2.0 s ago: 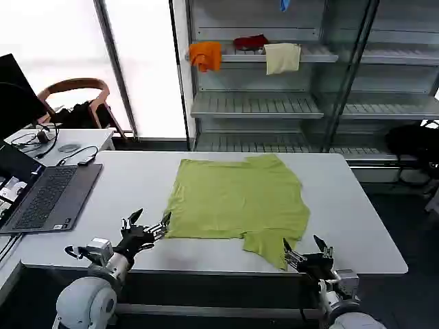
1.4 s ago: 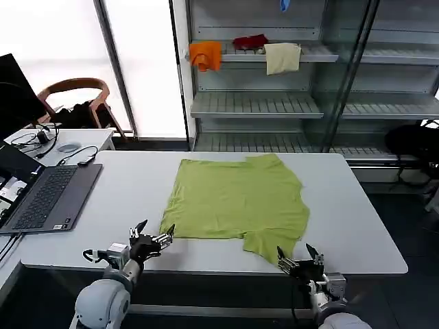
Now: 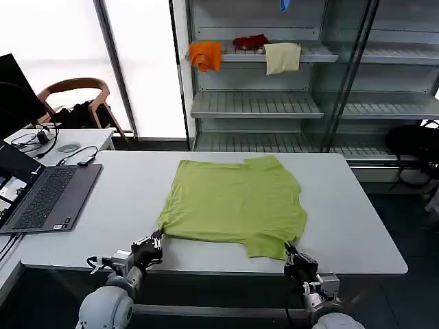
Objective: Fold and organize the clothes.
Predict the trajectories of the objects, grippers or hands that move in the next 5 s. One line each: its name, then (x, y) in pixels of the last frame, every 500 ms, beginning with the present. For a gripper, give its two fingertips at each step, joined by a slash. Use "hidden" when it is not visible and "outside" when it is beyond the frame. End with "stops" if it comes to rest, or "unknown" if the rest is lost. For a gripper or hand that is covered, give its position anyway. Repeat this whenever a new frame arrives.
green T-shirt: (236, 203) (237, 196) (237, 191) (237, 190) (237, 189) (237, 188) (237, 188) (237, 188) (237, 189) (237, 190) (229, 204)
robot's left gripper: (162, 229)/(162, 229) (165, 213)/(165, 213) (167, 197)/(167, 197) (159, 193)/(181, 195) (153, 188)/(175, 189) (155, 190)/(177, 192) (157, 198)/(178, 200) (165, 203)/(165, 203) (169, 206)/(169, 206) (170, 207)/(170, 207) (154, 214)/(154, 214)
robot's right gripper: (288, 235)/(288, 235) (288, 213)/(288, 213) (281, 198)/(281, 198) (268, 189)/(290, 187) (275, 181)/(296, 179) (286, 184)/(308, 183) (293, 200)/(315, 199) (297, 209)/(297, 209) (295, 208)/(295, 208) (294, 207)/(294, 207) (287, 217)/(287, 217)

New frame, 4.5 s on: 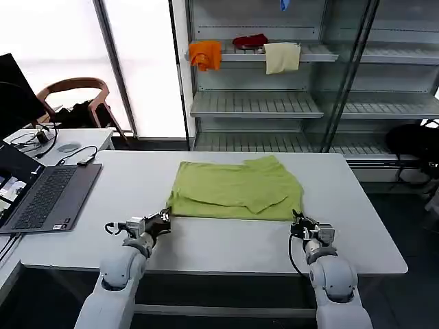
green T-shirt: (237, 190) (229, 204) (220, 217) (217, 221) (217, 221) (217, 221) (217, 221) (216, 220) (215, 219) (215, 217) (215, 222)
robot's left gripper: (170, 207)/(170, 207) (154, 214)/(154, 214) (128, 236)/(153, 237) (116, 235)/(143, 235) (126, 198)/(150, 198) (147, 181)/(167, 182) (152, 185)/(171, 188) (160, 188)/(164, 189) (163, 191)/(163, 191) (159, 184)/(159, 184) (158, 192)/(158, 192)
robot's right gripper: (294, 207)/(294, 207) (287, 217)/(287, 217) (272, 240)/(296, 237) (277, 233)/(303, 229) (261, 192)/(284, 189) (255, 178)/(275, 176) (250, 174)/(269, 173) (257, 181)/(259, 180) (256, 183)/(256, 183) (261, 175)/(261, 175) (267, 191)/(267, 191)

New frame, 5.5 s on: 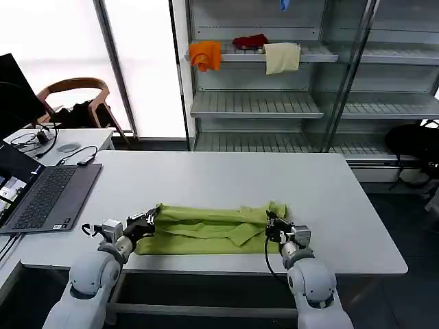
green T-shirt: (216, 230) (216, 232) (216, 232) (216, 232) (217, 232) (219, 232) (205, 230) (158, 221) (176, 224) (187, 225) (187, 228)
robot's left gripper: (158, 206)/(158, 206) (143, 212)/(164, 217) (136, 211)/(159, 215) (137, 222)/(160, 221) (150, 224)/(150, 224) (153, 224)/(153, 224) (144, 215)/(144, 215) (97, 189)/(97, 189) (149, 191)/(149, 191) (200, 204)/(200, 204) (202, 211)/(225, 216)
robot's right gripper: (268, 209)/(268, 209) (264, 216)/(286, 212) (273, 205)/(297, 202) (279, 185)/(303, 184) (280, 184)/(304, 184) (281, 186)/(305, 186) (287, 185)/(311, 185) (290, 187)/(314, 187) (291, 193)/(315, 193) stops

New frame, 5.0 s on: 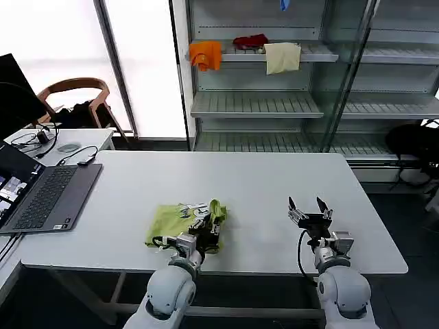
green T-shirt: (187, 228) (187, 228) (187, 228) (187, 228) (187, 228) (188, 228) (190, 228) (161, 217) (133, 206) (114, 199) (135, 209)
robot's left gripper: (202, 211)/(225, 216) (211, 218)/(233, 223) (206, 211)/(229, 213) (154, 207)/(177, 209) (145, 215)/(167, 216) (161, 222)/(162, 222) (163, 221)/(164, 221) (137, 208)/(137, 208) (82, 176)/(82, 176) (106, 180)/(107, 180) (147, 187)/(166, 202)
robot's right gripper: (291, 194)/(315, 194) (289, 196)/(313, 195) (289, 195)/(313, 195) (287, 195)/(310, 194) (288, 197)/(312, 196) (289, 196)/(312, 196) (289, 196)/(313, 195) (290, 198)/(313, 197) (289, 199)/(312, 198) (295, 205)/(318, 205) (293, 206)/(317, 206)

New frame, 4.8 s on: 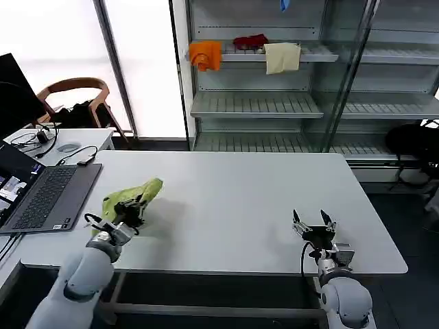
green T-shirt: (126, 205) (148, 215) (148, 215) (148, 215) (148, 215) (149, 215) (150, 215) stops
robot's left gripper: (132, 188)/(146, 200) (174, 195)/(194, 208) (175, 192)/(198, 202) (142, 194)/(166, 199) (130, 197)/(155, 200) (129, 198)/(153, 201) (127, 197)/(151, 199) (129, 197)/(153, 199) stops
robot's right gripper: (295, 207)/(319, 207) (279, 203)/(302, 202) (223, 195)/(244, 196) (175, 207)/(196, 208) (181, 216)/(181, 216) (181, 216)/(181, 216) (189, 210)/(189, 210) (198, 204)/(217, 208) (187, 208)/(206, 209) (182, 212)/(182, 212) (184, 212)/(184, 212)

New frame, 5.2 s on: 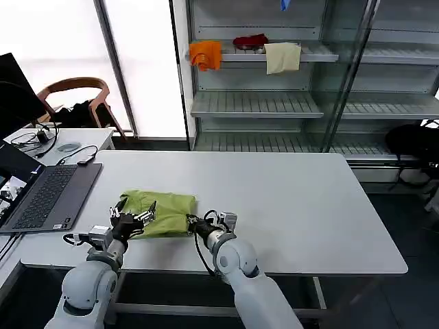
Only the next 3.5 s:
green T-shirt: (155, 214) (186, 213) (213, 213) (223, 214) (233, 214) stops
robot's left gripper: (130, 198)/(154, 200) (127, 196)/(152, 199) (131, 197)/(155, 199) (134, 197)/(158, 199) (143, 193)/(167, 194) (140, 192)/(164, 194) (136, 196)/(160, 197) (133, 199)/(157, 200)
robot's right gripper: (186, 212)/(186, 212) (197, 201)/(197, 201) (245, 205)/(245, 205) (266, 205)/(267, 205) (257, 208)/(278, 206) (285, 203)/(309, 197) (309, 204)/(335, 198) (312, 207)/(338, 201)

